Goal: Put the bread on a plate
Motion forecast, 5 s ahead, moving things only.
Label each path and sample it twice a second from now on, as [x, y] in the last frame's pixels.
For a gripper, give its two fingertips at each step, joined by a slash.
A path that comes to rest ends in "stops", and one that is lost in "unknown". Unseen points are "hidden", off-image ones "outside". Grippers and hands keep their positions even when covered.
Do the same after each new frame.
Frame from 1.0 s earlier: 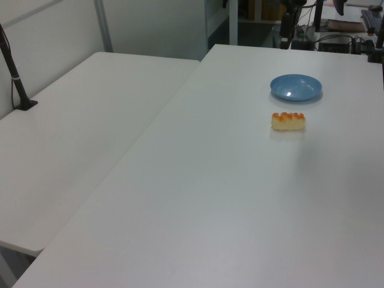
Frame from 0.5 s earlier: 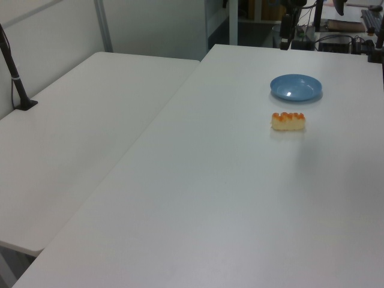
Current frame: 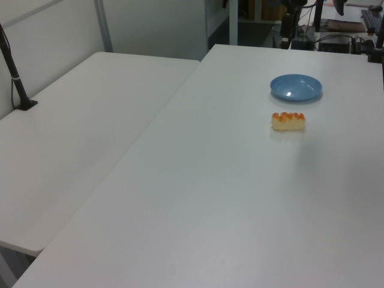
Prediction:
yellow bread with browned top: [289, 121] [289, 121] [289, 121] [289, 121] [289, 121] [290, 121] [293, 95] [293, 81] [293, 85] stops
gripper: [291, 38]/[285, 49] [294, 43]/[288, 54] [296, 63]/[293, 74] [289, 89]/[289, 102] [282, 108]/[284, 122] [288, 119]/[290, 127] [292, 93]/[293, 97] [293, 80]/[293, 84] [294, 82]/[292, 89] [292, 69]/[287, 82] [293, 52]/[284, 61]

